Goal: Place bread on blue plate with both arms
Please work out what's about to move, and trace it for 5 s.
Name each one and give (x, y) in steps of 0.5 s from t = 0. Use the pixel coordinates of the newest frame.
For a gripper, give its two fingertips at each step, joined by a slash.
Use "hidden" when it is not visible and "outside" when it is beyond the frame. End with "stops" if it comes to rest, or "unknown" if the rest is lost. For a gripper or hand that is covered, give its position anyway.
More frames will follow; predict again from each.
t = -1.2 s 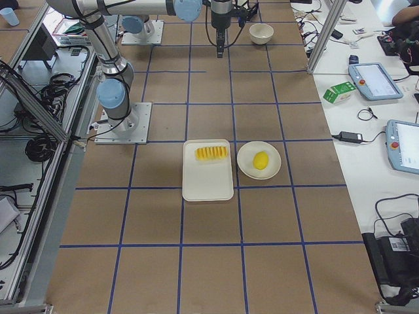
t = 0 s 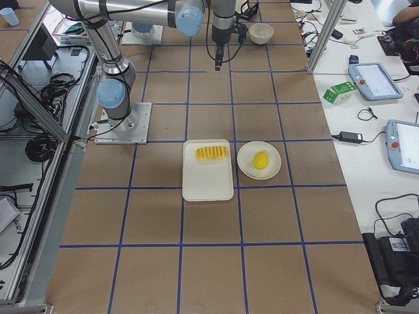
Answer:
yellow ridged bread: (211, 153) (211, 153) (211, 153) (211, 153) (211, 153) (214, 148) (216, 141) (222, 130) (226, 112) (227, 103) (227, 97)
right gripper: (217, 71)/(218, 67) (218, 108)/(218, 103) (219, 142)/(219, 136) (218, 154)/(219, 148) (216, 161)/(218, 154) (219, 155)/(220, 149) (221, 147)/(222, 141) (229, 134)/(229, 129) (233, 115)/(234, 111) (233, 106)/(234, 102) (233, 100)/(234, 96)

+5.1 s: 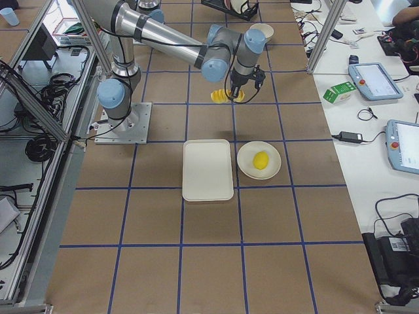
yellow ridged bread: (227, 96) (227, 89) (227, 82) (227, 76) (227, 70) (227, 64) (224, 64) (222, 65) (223, 67) stops
blue plate: hidden hidden (224, 60) (224, 61) (224, 65) (224, 69) stops
right gripper: (233, 99)/(234, 95) (233, 91)/(233, 87) (232, 84)/(233, 80) (232, 78)/(233, 74) (232, 72)/(232, 68) (231, 66)/(232, 62) (228, 65)/(228, 62) (226, 66)/(226, 63) stops
left gripper: outside (223, 23)/(223, 20) (223, 38)/(223, 36) (224, 48)/(224, 46) (224, 46)/(224, 43) (224, 43)/(224, 40) (222, 36)/(222, 33) (221, 31)/(221, 28) outside outside outside

